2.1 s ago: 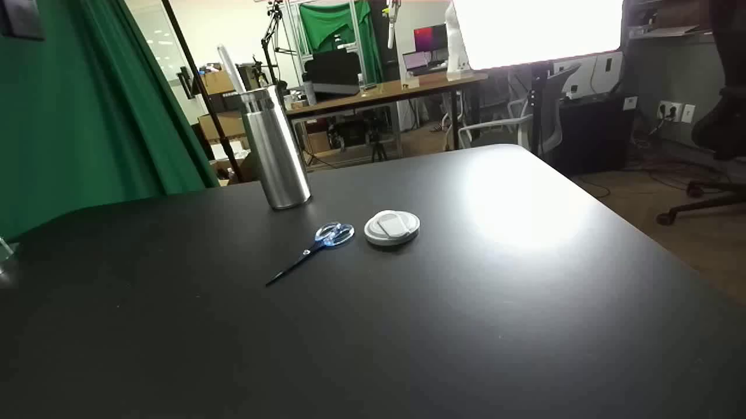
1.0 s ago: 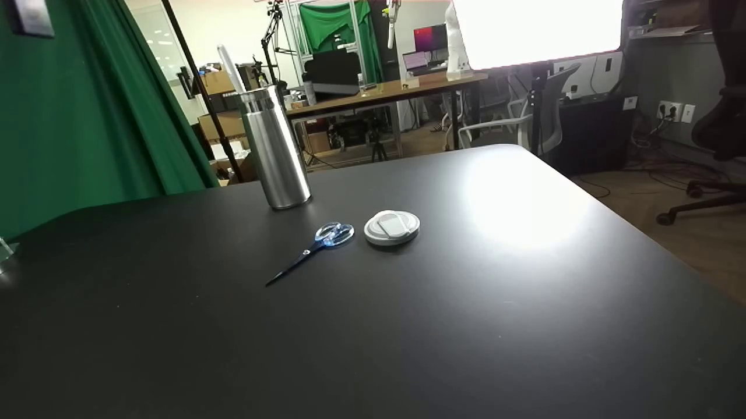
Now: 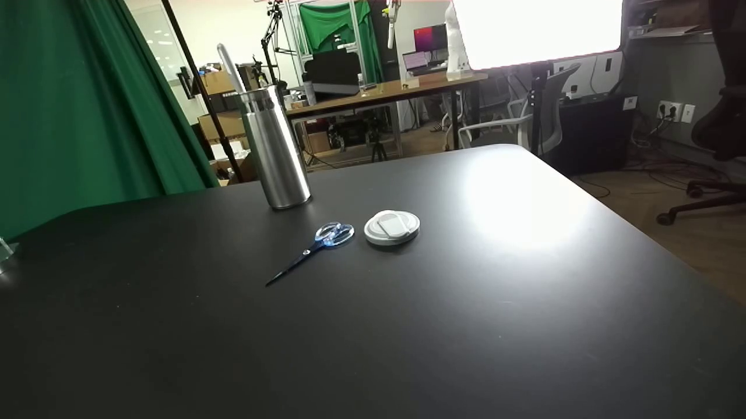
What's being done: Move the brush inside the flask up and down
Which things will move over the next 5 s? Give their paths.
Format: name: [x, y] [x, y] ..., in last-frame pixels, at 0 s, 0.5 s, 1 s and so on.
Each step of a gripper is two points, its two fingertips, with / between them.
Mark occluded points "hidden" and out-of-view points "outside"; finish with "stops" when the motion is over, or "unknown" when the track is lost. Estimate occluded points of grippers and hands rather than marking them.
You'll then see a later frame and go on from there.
gripper: outside [248, 2]/[180, 0] [248, 0]/outside [247, 32]/[191, 34] [247, 57]/[205, 66] [246, 70]/[220, 76] [237, 82]/[232, 83] [238, 68]/[233, 68] [248, 59]/[216, 63] [246, 59]/[191, 69] [244, 72]/[193, 82]

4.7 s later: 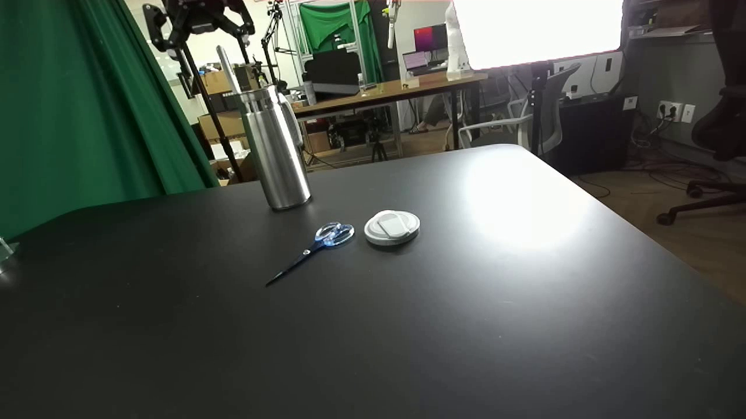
white bottle brush: [255, 123] [255, 123] [255, 123] [255, 123] [256, 118] [257, 100] [256, 83] [254, 83] [253, 82] [256, 92] [265, 113]
gripper: [245, 63]/[191, 74] [244, 70]/[194, 81] [244, 73]/[208, 81] [234, 84]/[223, 86] [239, 76]/[231, 78] [241, 50]/[233, 52] [235, 12]/[227, 13] outside outside [250, 41]/[241, 42] [259, 79]/[251, 79]

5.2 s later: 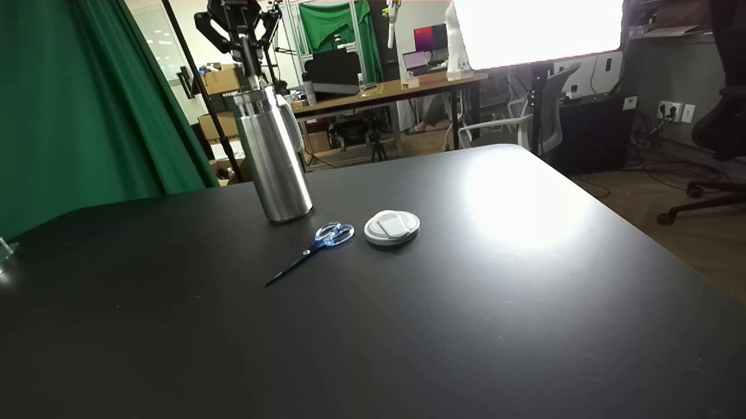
white bottle brush: [268, 122] [255, 100] [246, 74] [250, 72] [256, 84] [260, 102] [263, 118] [264, 125] [258, 111] [250, 90] [250, 98]
gripper: [258, 76]/[249, 77] [246, 33]/[238, 33] outside outside [256, 14]/[247, 15] [258, 36]/[249, 37] [258, 74]/[249, 75] [254, 82]/[245, 83] [251, 58]/[242, 59] [239, 6]/[229, 7] [240, 29]/[231, 30]

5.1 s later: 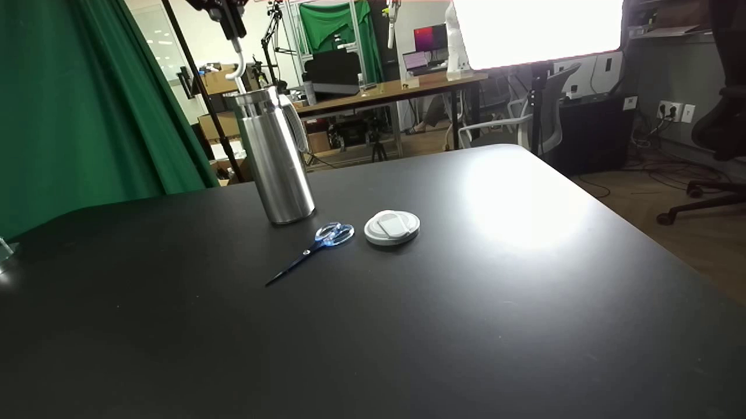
white bottle brush: [251, 104] [259, 123] [263, 126] [258, 113] [244, 85] [230, 50] [238, 71] [253, 115] [260, 126] [260, 114] [252, 89]
gripper: [243, 38]/[234, 39] [252, 76]/[244, 77] [256, 85]/[248, 86] [254, 66]/[246, 67] [237, 7]/[228, 8] outside outside [244, 51]/[236, 51] [252, 83]/[244, 83] [252, 71]/[244, 71] [242, 19]/[234, 20]

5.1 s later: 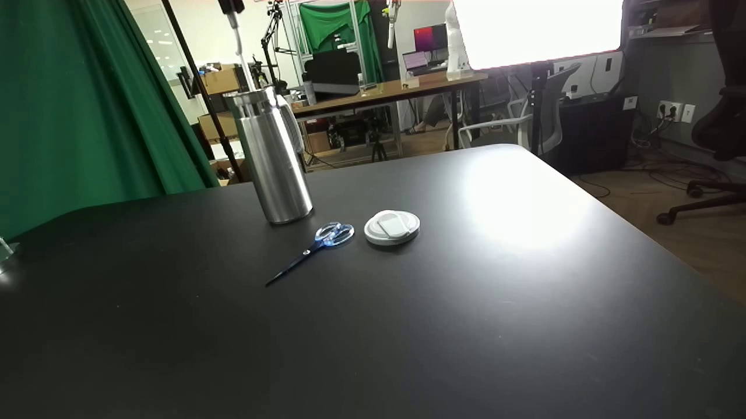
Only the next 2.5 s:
white bottle brush: [251, 86] [248, 78] [255, 107] [259, 123] stops
gripper: [240, 12]/[231, 12] outside [244, 47]/[235, 47] [251, 83]/[243, 83] [252, 81]/[240, 81] [262, 72]/[223, 71]

